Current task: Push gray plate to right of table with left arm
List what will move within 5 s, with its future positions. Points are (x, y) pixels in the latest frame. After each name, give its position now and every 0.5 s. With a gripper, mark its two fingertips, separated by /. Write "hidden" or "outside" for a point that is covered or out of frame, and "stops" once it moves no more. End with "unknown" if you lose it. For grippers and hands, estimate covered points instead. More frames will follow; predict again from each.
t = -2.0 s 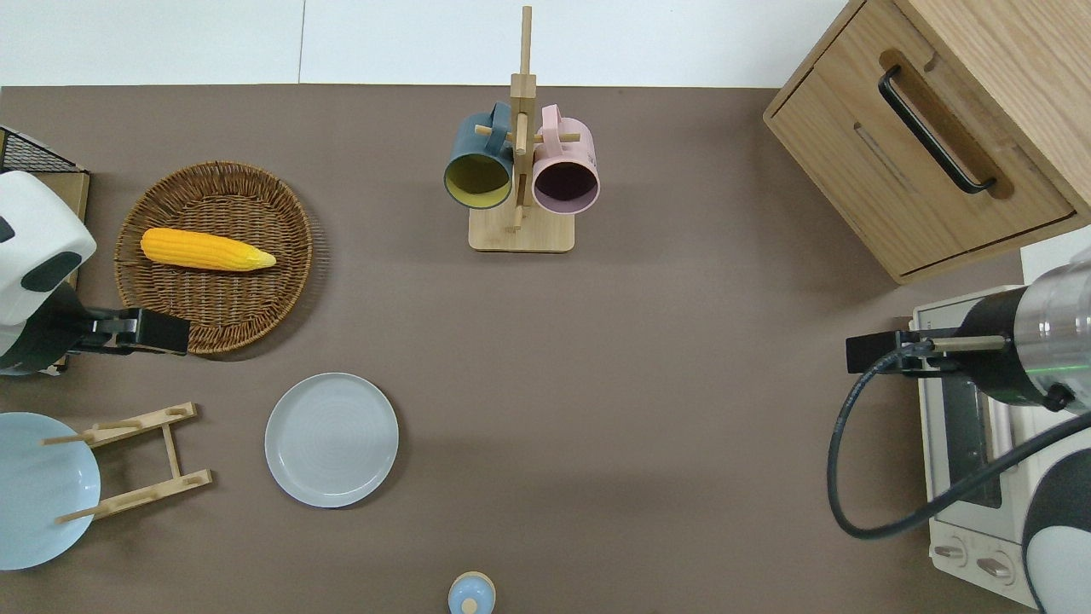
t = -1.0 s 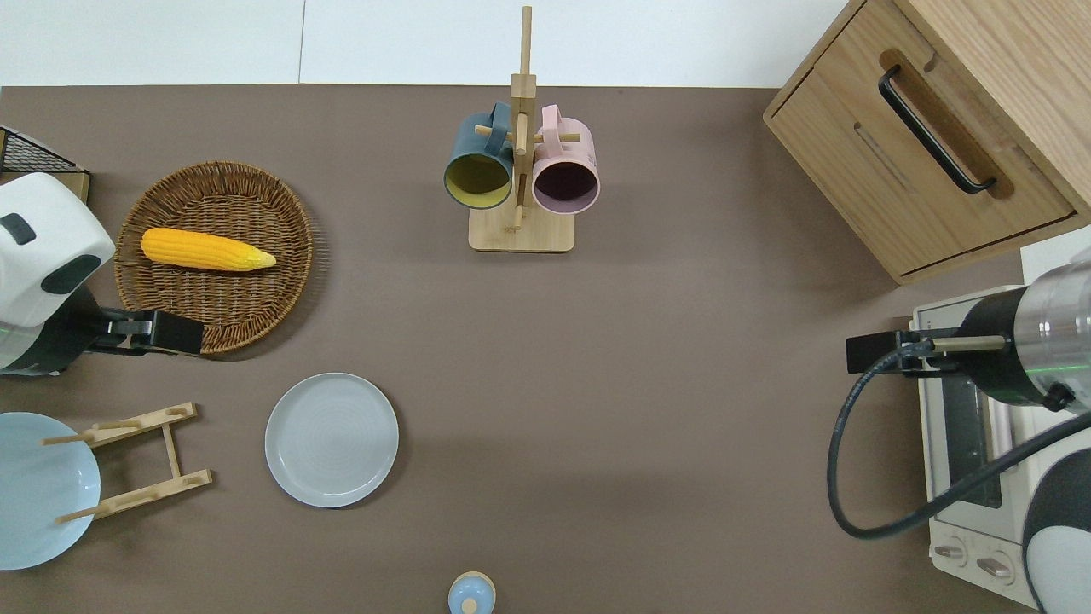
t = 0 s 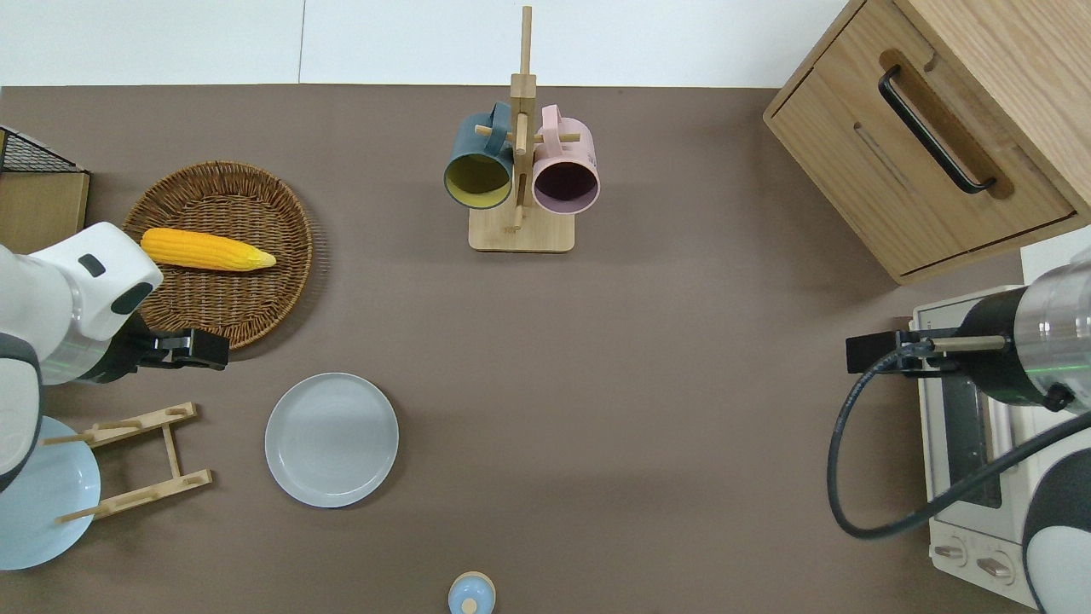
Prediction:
gray plate: (332, 440) (332, 440) (332, 440) (332, 440) (332, 440) (332, 440) (331, 441) (331, 444) (338, 449) (382, 451) (432, 453)
robot's left gripper: (219, 362)/(138, 366) (256, 405)/(186, 407) (269, 439)/(206, 439) (277, 460)/(219, 463) (287, 468)/(230, 470) (292, 469)/(240, 470) (296, 464)/(254, 466) (278, 462)/(270, 463) (279, 461)/(276, 461) (325, 463)/(323, 464) (373, 467)/(371, 467)

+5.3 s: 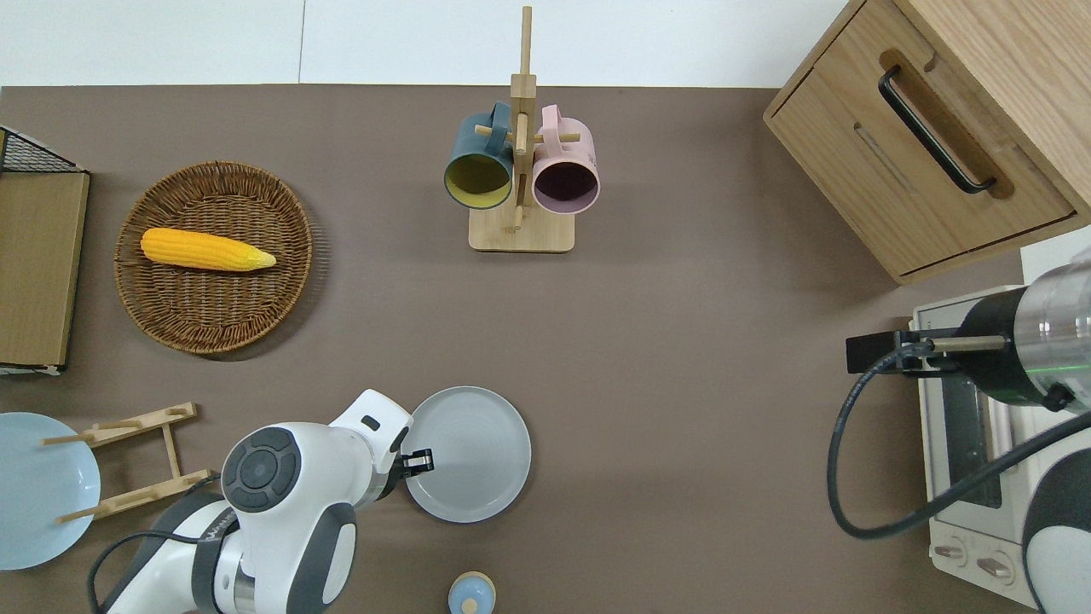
gray plate: (465, 454) (516, 452) (558, 451) (598, 455) (625, 456) (643, 457) stops
robot's left gripper: (411, 469)/(408, 469) (459, 467)/(457, 468) (503, 469)/(501, 469) (544, 475)/(542, 475) (579, 477)/(576, 478) (595, 473)/(582, 476) (614, 455)/(560, 472) (570, 443)/(511, 464) (443, 410)/(368, 426) (332, 388)/(253, 400) (252, 350)/(160, 355)

